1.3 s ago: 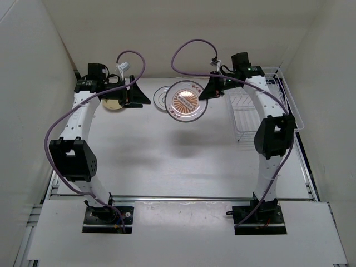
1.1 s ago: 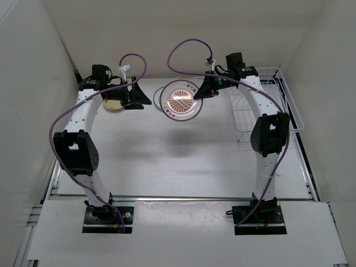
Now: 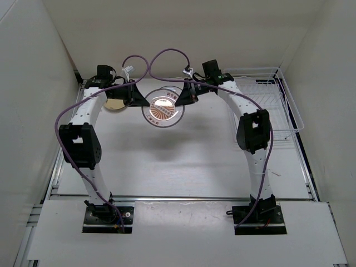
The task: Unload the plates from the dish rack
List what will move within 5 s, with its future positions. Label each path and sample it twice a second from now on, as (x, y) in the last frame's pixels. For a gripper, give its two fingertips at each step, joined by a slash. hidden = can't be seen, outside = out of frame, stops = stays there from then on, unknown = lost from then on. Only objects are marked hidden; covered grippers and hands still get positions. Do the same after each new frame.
white plate with orange sunburst: (163, 108) (160, 98) (164, 90) (168, 91) (169, 96) stops
robot's left gripper: (149, 104)/(149, 104) (146, 98)/(146, 98) (151, 87)/(151, 87) (157, 93)/(157, 92) (158, 100)/(158, 100) (157, 101)/(161, 97) (154, 97)/(160, 94) (148, 93)/(156, 91) (120, 87)/(136, 84) (72, 110)/(92, 105) (68, 141)/(87, 133)
robot's right gripper: (174, 105)/(175, 105) (210, 94)/(223, 94) (243, 141)/(262, 137) (251, 152)/(270, 148) (250, 153)/(269, 149) (249, 155)/(268, 152) (247, 154)/(266, 151) (247, 154)/(266, 151) (259, 127)/(281, 126) (261, 105)/(284, 106) (256, 129)/(278, 130)

